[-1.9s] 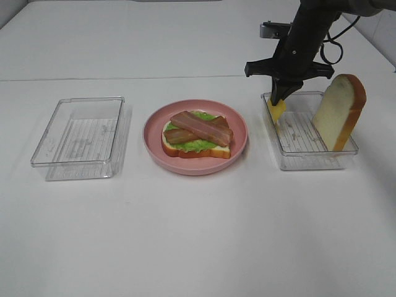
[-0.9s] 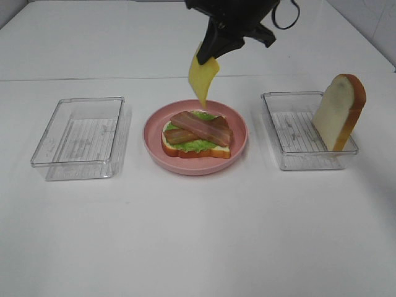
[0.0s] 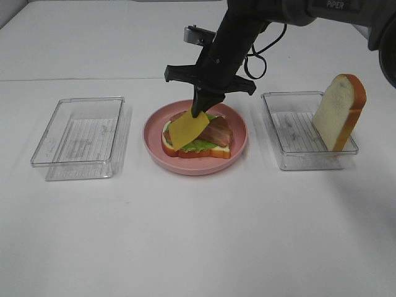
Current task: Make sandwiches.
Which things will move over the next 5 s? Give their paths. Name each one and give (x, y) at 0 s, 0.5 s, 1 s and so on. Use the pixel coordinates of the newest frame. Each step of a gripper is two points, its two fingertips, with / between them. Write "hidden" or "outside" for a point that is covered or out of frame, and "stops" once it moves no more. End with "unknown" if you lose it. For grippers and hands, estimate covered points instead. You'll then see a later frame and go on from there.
yellow cheese slice: (188, 129) (196, 132) stops
white bread slice: (339, 112) (339, 112) (339, 112) (339, 112) (339, 112) (339, 112) (329, 92) (318, 70) (220, 81) (180, 102) (175, 116)
black robot gripper: (194, 117)/(197, 115) (188, 116)/(219, 116) (241, 85)/(280, 85) (298, 53)/(342, 52) (334, 77)/(381, 79) (328, 98)/(370, 99) (326, 78)/(357, 77) (325, 55)/(344, 51) (229, 67)/(246, 67) (191, 89)/(206, 93) (189, 101)/(209, 108)

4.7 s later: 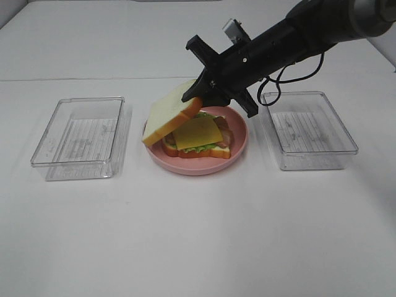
white bread slice: (172, 113) (178, 118) (183, 122) (188, 126) stops
black robot gripper: (184, 101)/(198, 106) (194, 101)/(218, 109) (204, 101)/(238, 111) (217, 100)/(262, 110) (280, 73)/(336, 70) outside outside outside outside outside outside

